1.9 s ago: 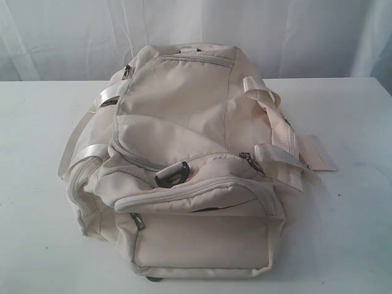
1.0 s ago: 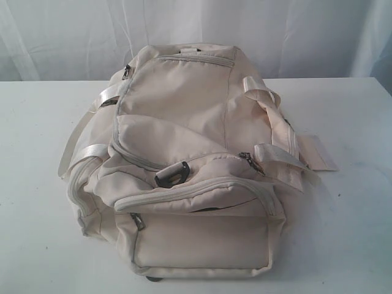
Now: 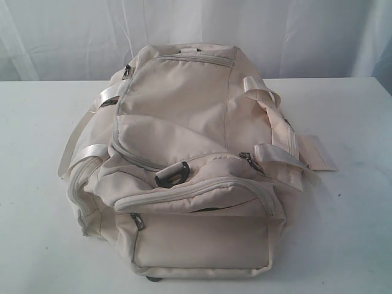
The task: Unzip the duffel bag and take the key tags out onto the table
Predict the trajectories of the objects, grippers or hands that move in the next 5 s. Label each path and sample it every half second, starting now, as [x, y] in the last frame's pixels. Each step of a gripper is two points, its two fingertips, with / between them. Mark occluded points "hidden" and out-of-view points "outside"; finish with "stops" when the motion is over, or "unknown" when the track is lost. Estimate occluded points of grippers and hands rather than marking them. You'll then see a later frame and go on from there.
cream duffel bag: [187, 164] [187, 164] [187, 164] [187, 164] [187, 164] [186, 164] [185, 164] [184, 163] [181, 164] [175, 169] [165, 186]
robot's left gripper: outside outside outside [16, 28]/[46, 23] [88, 37]/[121, 40] [119, 59]/[148, 65] [128, 76]/[155, 83] [147, 84]/[151, 85] [132, 72]/[137, 74] [97, 60]/[103, 61] [71, 94]/[77, 94]
robot's right gripper: outside [330, 175]/[330, 175] [264, 201]/[286, 168] [226, 227]/[246, 176] [218, 198]/[243, 156] [217, 194]/[243, 155] [205, 198]/[230, 162] [210, 186]/[225, 166] [216, 181]/[219, 176] [251, 155]/[255, 151] [289, 134]/[294, 131]

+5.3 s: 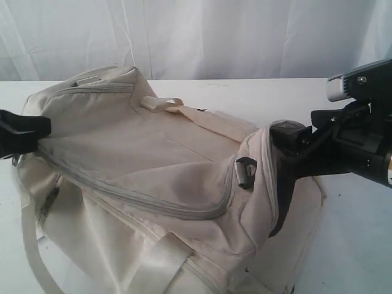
cream duffel bag: [159, 196] [145, 207] [144, 209] [143, 209] [143, 209] [144, 210] [144, 210] [145, 210] [158, 209] [157, 211] [155, 212]
robot's left gripper: [47, 121]/[53, 121] [24, 163]/[30, 163] [24, 179]/[29, 179] [12, 170]/[44, 173] outside [22, 66]/[69, 70] [69, 97]/[108, 102] [85, 104]/[89, 105] [53, 86]/[57, 86] [26, 109]/[30, 109] [25, 109]/[29, 109]
robot's right gripper: [269, 133]/[307, 118] [296, 108]/[350, 102] [281, 147]/[333, 146] [268, 136]/[317, 135] [255, 127]/[304, 124] [258, 148]/[307, 145] [266, 151]/[310, 149] [285, 151]/[293, 150] [338, 174]/[341, 173] [322, 175]/[336, 176] [278, 122]/[329, 126]

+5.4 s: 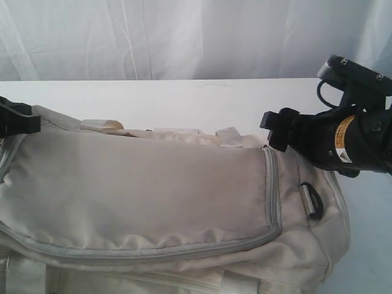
robot's left gripper: [25, 109]/[29, 109] [24, 106]/[29, 106] [15, 95]/[20, 95] outside/[24, 87] [56, 69]/[82, 73] [122, 90]/[146, 99] [174, 101]/[198, 112] [214, 122]/[238, 134] [215, 151]/[237, 167] [221, 174]/[242, 198] [229, 193]/[249, 220]
robot's right gripper: [268, 135]/[313, 152] [278, 138]/[318, 148] [309, 82]/[357, 85] [332, 62]/[384, 61] [308, 94]/[355, 98] [276, 131]/[320, 137] [279, 158]/[298, 161] [303, 202]/[313, 196] [300, 195]/[304, 192] [259, 149]/[296, 144] [258, 145]/[302, 147]

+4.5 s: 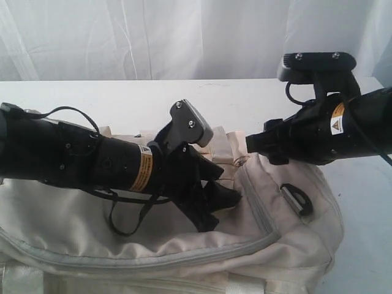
robot's left gripper: [221, 174]/[242, 198] [229, 193]/[249, 220] [230, 201]/[246, 222] [219, 156]/[237, 177] [224, 150]/[234, 177] [234, 157]/[239, 186] [239, 149]/[244, 176] [240, 160]/[243, 175] [240, 167]/[241, 170] [237, 155]/[237, 159] [229, 134]/[230, 138]
robot's right gripper: [259, 149]/[296, 144] [258, 145]/[302, 147] [270, 166]/[289, 167] [276, 167]/[283, 168] stops

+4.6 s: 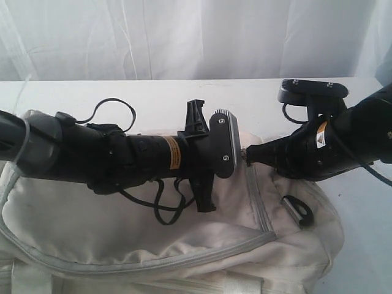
robot's left gripper: [237, 149]/[238, 153] [227, 134]/[228, 138] [219, 156]/[220, 160] [240, 167]/[241, 171] [247, 190]/[248, 194] [243, 180]/[245, 184] [248, 165]/[249, 170] [253, 183]/[255, 188] [259, 207]/[260, 214] [246, 197]/[247, 202] [225, 179]/[226, 184]
robot's right gripper: [277, 169]/[283, 169] [276, 167]/[282, 168] [275, 167]/[283, 168] [268, 167]/[289, 168] [268, 166]/[289, 168] [258, 145]/[296, 147] [264, 143]/[307, 148] [248, 155]/[282, 160] [261, 142]/[265, 143] [277, 107]/[298, 114] [301, 121]/[334, 95]

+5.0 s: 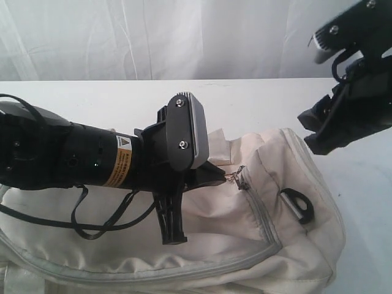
robot's left gripper: [225, 179]/[226, 184] [222, 177]/[223, 181] [225, 179]/[226, 184] [235, 187]/[236, 192] [244, 192]/[245, 197] [247, 190]/[248, 195] [269, 218]/[271, 224] [259, 213]/[261, 219] [224, 147]/[249, 204] [158, 115]/[184, 156] [201, 127]/[223, 167]
robot's right gripper: [301, 121]/[334, 95] [279, 161]/[288, 126] [253, 174]/[268, 126] [253, 157]/[253, 156] [252, 141]/[252, 141] [251, 132]/[251, 132] [251, 132]/[251, 131] [253, 120]/[254, 120] [262, 114]/[287, 88] [255, 192]/[276, 164] [255, 193]/[276, 165]

